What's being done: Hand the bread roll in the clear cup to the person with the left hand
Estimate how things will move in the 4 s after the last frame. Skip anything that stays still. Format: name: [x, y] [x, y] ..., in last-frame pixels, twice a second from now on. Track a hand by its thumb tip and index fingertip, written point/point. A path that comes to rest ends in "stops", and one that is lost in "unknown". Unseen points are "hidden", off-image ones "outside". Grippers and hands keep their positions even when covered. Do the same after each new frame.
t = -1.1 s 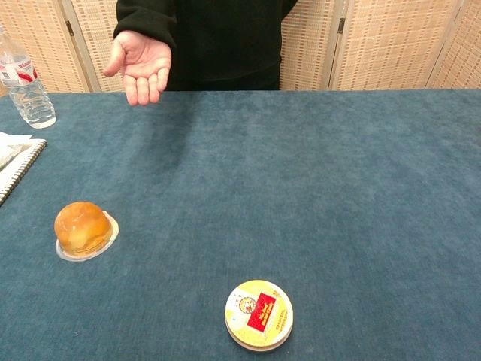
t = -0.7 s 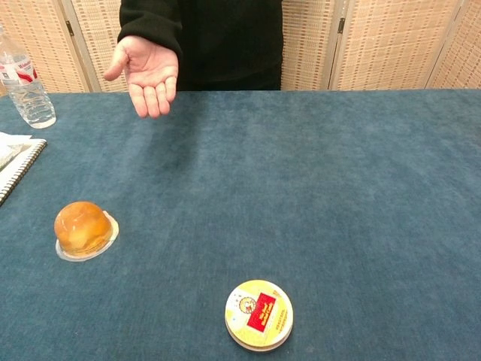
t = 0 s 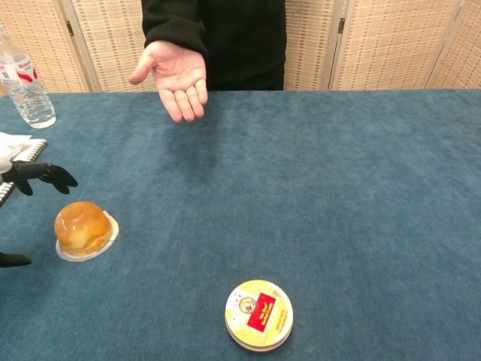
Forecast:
clear cup with orange contents: [86, 231] [86, 231] [78, 238] [67, 195] [88, 68] [189, 81] [183, 82] [177, 86] [174, 86]
black and silver robot hand: [31, 261]/[77, 185] [71, 247]/[105, 189] [72, 258]/[95, 215] [64, 215]/[83, 168] [89, 89]/[105, 38] [190, 99]/[207, 58] [183, 96]/[200, 62] [180, 97]/[216, 42] [41, 121]/[97, 29]
human hand: [131, 81]/[177, 121] [140, 79]/[187, 119] [147, 86]/[189, 119] [141, 90]/[182, 124] [127, 91]/[170, 125] [135, 96]/[176, 124] [148, 103]/[184, 115] [146, 105]/[177, 118] [141, 91]/[174, 116]

